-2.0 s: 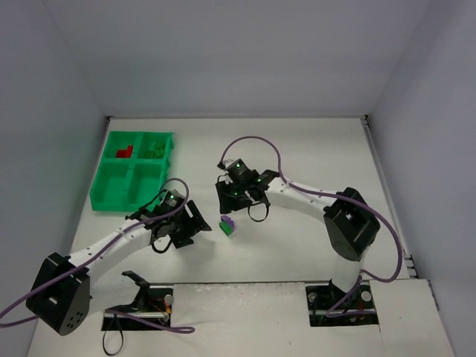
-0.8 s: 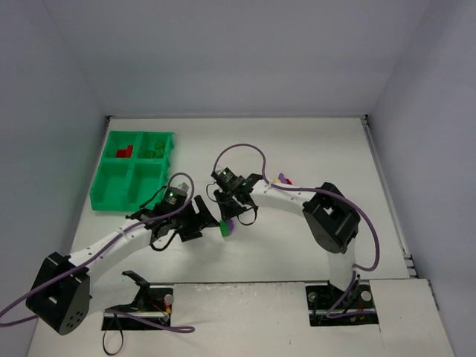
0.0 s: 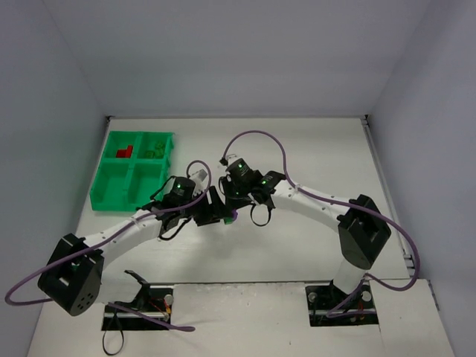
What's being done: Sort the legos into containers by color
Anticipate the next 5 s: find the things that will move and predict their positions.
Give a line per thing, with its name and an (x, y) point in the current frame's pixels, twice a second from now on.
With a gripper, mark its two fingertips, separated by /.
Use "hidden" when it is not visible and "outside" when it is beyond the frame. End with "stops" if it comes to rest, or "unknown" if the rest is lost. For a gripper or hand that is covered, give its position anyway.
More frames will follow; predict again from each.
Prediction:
green lego brick: (228, 219) (231, 216) (232, 215) (233, 215) (232, 213) (226, 206) (195, 171) (154, 137) hidden (158, 152) hidden
purple sloped lego brick: (233, 215) hidden (237, 212) (238, 212) (241, 211) (248, 212) (252, 213) (250, 215) (246, 217) (241, 222) (239, 223)
robot's left gripper: (223, 219)/(232, 215) (230, 218)/(238, 215) (231, 213)/(238, 212) (232, 214)/(235, 213) (232, 213)/(235, 212) (228, 206)/(231, 205) (200, 183)/(204, 181) (151, 139)/(156, 136) (150, 150)/(159, 146) (143, 147)/(160, 138) (174, 193)/(196, 189)
robot's right gripper: (226, 206)/(228, 205) (227, 203)/(229, 202) (230, 202)/(232, 202) (231, 202)/(233, 202) (233, 202)/(236, 201) (246, 203)/(249, 203) (247, 203)/(250, 202) (245, 206)/(247, 206) (243, 207)/(245, 207) (236, 212)/(238, 211) (225, 216)/(239, 211)

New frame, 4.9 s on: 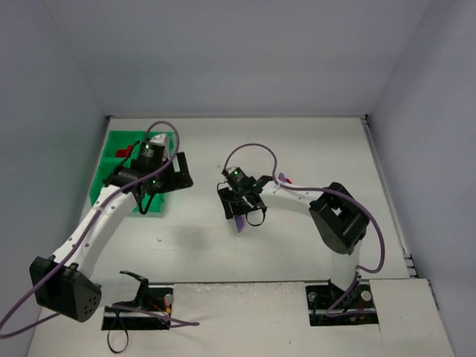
purple sloped lego brick: (239, 223) (239, 223) (236, 223) (164, 186) (123, 181) (118, 179) (119, 178) (119, 177) (119, 177) (119, 177) hidden
long yellow lego plate: hidden (264, 195) (264, 195) (264, 195) (264, 195) (264, 195) (264, 195) (264, 195) (267, 196) (259, 197) (180, 160)
robot's left gripper: (172, 186)/(193, 181) (211, 212)/(233, 211) (241, 228)/(243, 228) (184, 188)/(187, 188) (120, 188)/(123, 186) (113, 187)/(123, 179) (162, 156)/(176, 154) (240, 183)/(249, 192) (259, 192)/(265, 202) (258, 196)/(260, 197) (188, 170)/(192, 170)
robot's right gripper: (227, 217)/(239, 213) (260, 177)/(279, 177) (293, 184)/(313, 187) (291, 185)/(310, 187) (287, 187)/(307, 189) (288, 189)/(307, 191) (287, 190)/(305, 192) (292, 189)/(311, 193) (297, 192)/(315, 196) stops

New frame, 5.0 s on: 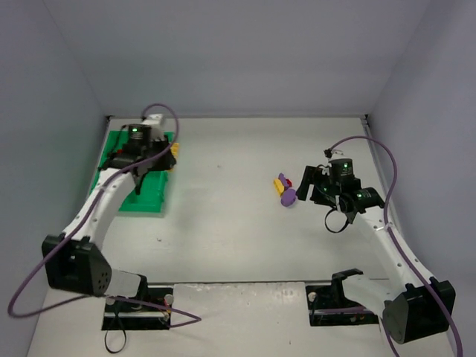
long yellow lego plate: (173, 157) (151, 187) (147, 193) (147, 193) hidden hidden hidden hidden hidden (146, 192) hidden
yellow curved lego brick: (278, 187) (278, 187) (278, 187) (268, 189) (235, 199) (231, 199) (231, 199) (221, 194) (181, 196) (149, 198) (150, 196)
narrow purple curved lego: (283, 181) (283, 181) (283, 181) (281, 182) (271, 187) (266, 193) stops
robot's left gripper: (172, 163)/(177, 162) (145, 188)/(156, 184) (159, 170)/(176, 166) (189, 187)/(206, 186) (187, 196)/(204, 195) (200, 196)/(219, 196) (228, 195)/(248, 196) (225, 198)/(227, 198) (151, 172)/(154, 172) (144, 181)/(159, 179) (225, 170)/(240, 175)
robot's right gripper: (297, 193)/(316, 197) (296, 192)/(314, 195) (298, 197)/(306, 199) (287, 175)/(295, 176) (266, 190)/(271, 190) (259, 198)/(269, 198) (274, 183)/(291, 184) (292, 186)/(310, 188) (291, 189)/(308, 190) (292, 191)/(309, 193) (295, 192)/(312, 194)

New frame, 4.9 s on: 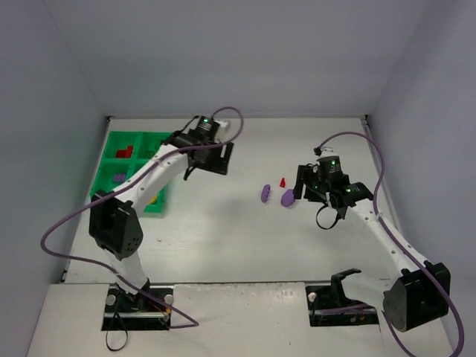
narrow purple curved lego: (266, 193) (266, 193) (261, 192) (158, 179) (114, 180) (115, 187) (115, 195) (115, 196) (115, 196) hidden (115, 196)
purple oval lego: (289, 197) (289, 197) (289, 197) (289, 197) (289, 197) (289, 197) (289, 197) (288, 197) (282, 197) hidden (112, 184)
robot's left gripper: (211, 167)/(227, 171) (258, 185)/(272, 191) (266, 191)/(267, 191) (160, 149)/(162, 149) (112, 178)/(120, 174) (128, 161)/(144, 157) (252, 175)/(266, 181) (286, 187)/(299, 195) (282, 196)/(288, 199) (185, 156)/(193, 156) (110, 185)/(117, 181)
robot's right gripper: (294, 192)/(311, 193) (299, 196)/(316, 199) (300, 196)/(317, 199) (300, 197)/(316, 200) (296, 197)/(312, 200) (300, 197)/(316, 200) (322, 193)/(337, 202) (324, 193)/(339, 202) (325, 192)/(340, 202) (324, 192)/(338, 201) (321, 194)/(335, 203)

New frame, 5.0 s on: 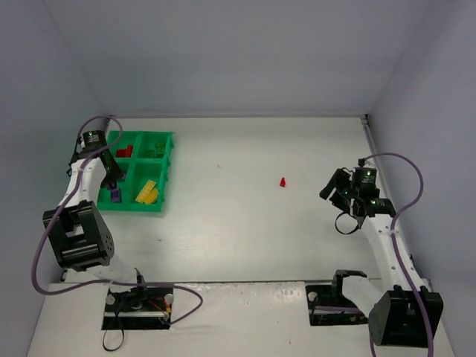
small red lego: (283, 182) (283, 182) (283, 182) (283, 182) (283, 182) hidden hidden hidden (126, 152) stops
robot's left gripper: (110, 185)/(117, 181) (110, 181)/(127, 173) (209, 147)/(226, 148) (269, 177)/(284, 182) (277, 180)/(289, 184) (273, 184)/(274, 185) (203, 128)/(205, 128) (126, 141)/(128, 140) (121, 152)/(131, 147) (111, 127)/(126, 121) (127, 170)/(150, 168)
robot's right gripper: (321, 194)/(335, 203) (321, 194)/(335, 202) (321, 195)/(333, 202) (320, 195)/(332, 202) (320, 195)/(332, 202) (320, 195)/(332, 202) (320, 195)/(332, 202) (319, 195)/(331, 202) (318, 195)/(331, 202) (317, 183)/(335, 193) (315, 163)/(341, 170)

